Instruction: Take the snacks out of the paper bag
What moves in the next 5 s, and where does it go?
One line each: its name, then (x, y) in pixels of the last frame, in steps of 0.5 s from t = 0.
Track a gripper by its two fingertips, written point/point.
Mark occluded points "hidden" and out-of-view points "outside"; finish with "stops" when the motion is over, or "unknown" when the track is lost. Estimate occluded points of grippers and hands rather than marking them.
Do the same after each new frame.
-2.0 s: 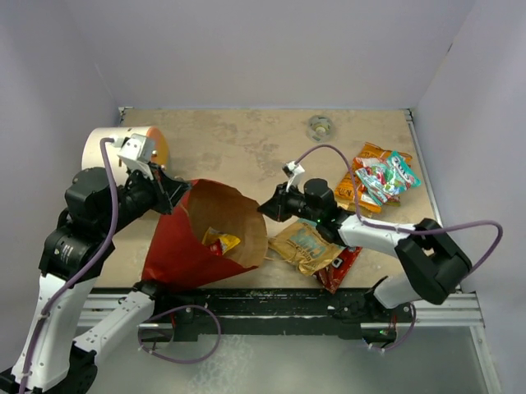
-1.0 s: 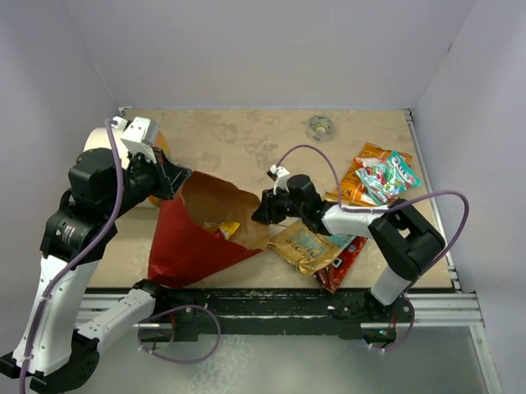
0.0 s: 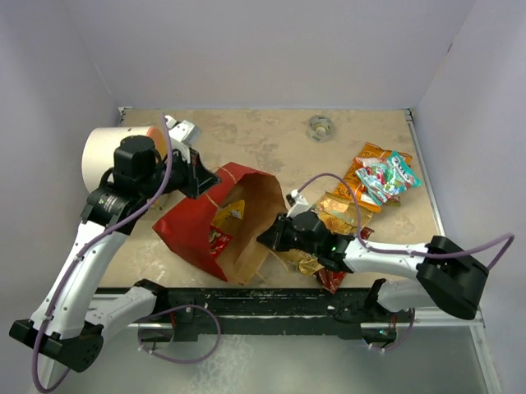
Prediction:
red paper bag: (224, 222) (222, 225) (219, 232) (219, 233) (218, 234) (217, 235) (213, 232) (209, 231) (219, 221) (218, 232) (220, 232)
small yellow snack packet: (228, 214) (228, 215) (229, 219) (228, 221) hidden hidden hidden (215, 211) (212, 227) (224, 244) (261, 235)
small red snack packet: (216, 242) (214, 242) (211, 247) (210, 249) (209, 249) (209, 250) (205, 247) (201, 247) (211, 242) stops
robot's left gripper: (220, 178)/(220, 178) (215, 194)/(215, 194) (213, 197)/(213, 197) (213, 199)/(213, 199) (211, 202)/(211, 202) (211, 203)/(211, 203) (210, 203)/(210, 203) (208, 204)/(208, 204) (200, 200)/(200, 200) (201, 195)/(201, 195) (198, 190)/(198, 190)
robot's right gripper: (258, 238)/(259, 238) (266, 237)/(284, 232) (241, 249)/(252, 226) (225, 238)/(231, 220) (223, 231)/(227, 215) (225, 224)/(229, 206) (217, 220)/(221, 205) (213, 213)/(214, 210) (218, 210)/(218, 210) (237, 229)/(237, 229) (274, 229)/(274, 229)

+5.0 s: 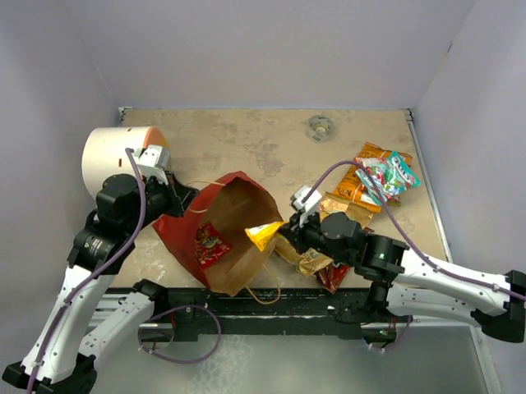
red paper bag: (220, 232) (220, 232) (221, 233) (223, 236) (220, 238) (218, 240) (216, 239) (213, 236) (211, 236) (210, 235) (206, 235)
small yellow snack packet: (264, 234) (308, 231) (330, 241) (334, 245) stops
small red snack packet: (210, 245) (210, 244) (209, 245) (208, 247) (207, 249) (205, 252) (203, 254) hidden hidden (201, 249) (208, 254)
robot's left gripper: (197, 190)/(197, 190) (194, 188)/(194, 188) (197, 192)/(197, 192) (199, 205)/(199, 205) (199, 210)/(199, 210) (198, 212)/(198, 212) (197, 214)/(197, 214) stops
robot's right gripper: (279, 227)/(279, 227) (322, 246)/(322, 246) (333, 254)/(335, 256) (299, 224)/(322, 224) (253, 264)/(258, 239) (219, 266)/(214, 248) (208, 268)/(200, 252) (202, 262)/(196, 248) (196, 255)/(194, 250) (201, 248)/(201, 248) (222, 259)/(222, 259)

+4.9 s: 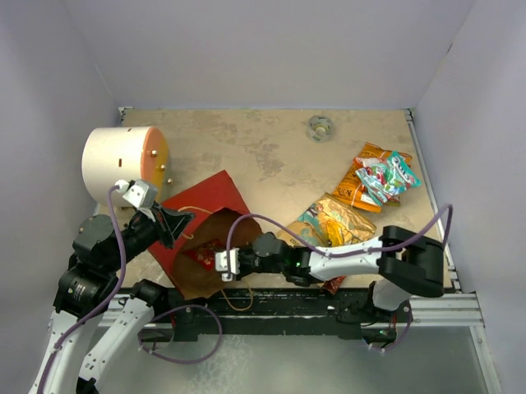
red paper bag: (206, 235) (206, 235) (204, 242) (207, 243) (230, 218) (243, 188) (221, 197) (209, 204) (202, 207) (196, 209) (196, 209)
small red snack packet: (205, 254) (222, 255) (246, 232) (276, 185) (306, 184) (357, 212) hidden (347, 236) stops
robot's left gripper: (194, 212)/(194, 212) (195, 212)/(195, 212) (188, 217)/(188, 217) (194, 192)/(194, 192) (218, 151)/(218, 151) (226, 135)/(226, 135) (198, 163)/(198, 163) (179, 189)/(188, 188) (152, 186)/(182, 184) (61, 169)/(108, 171) (38, 160)/(91, 169)
robot's right gripper: (219, 258)/(219, 258) (240, 258)/(240, 258) (262, 245)/(262, 245) (294, 193)/(294, 193) (310, 191)/(310, 191) (359, 213)/(359, 213) (351, 221)/(351, 221) (339, 225)/(340, 225) (311, 210)/(344, 213) (346, 138)/(385, 135) (422, 129)/(458, 126)

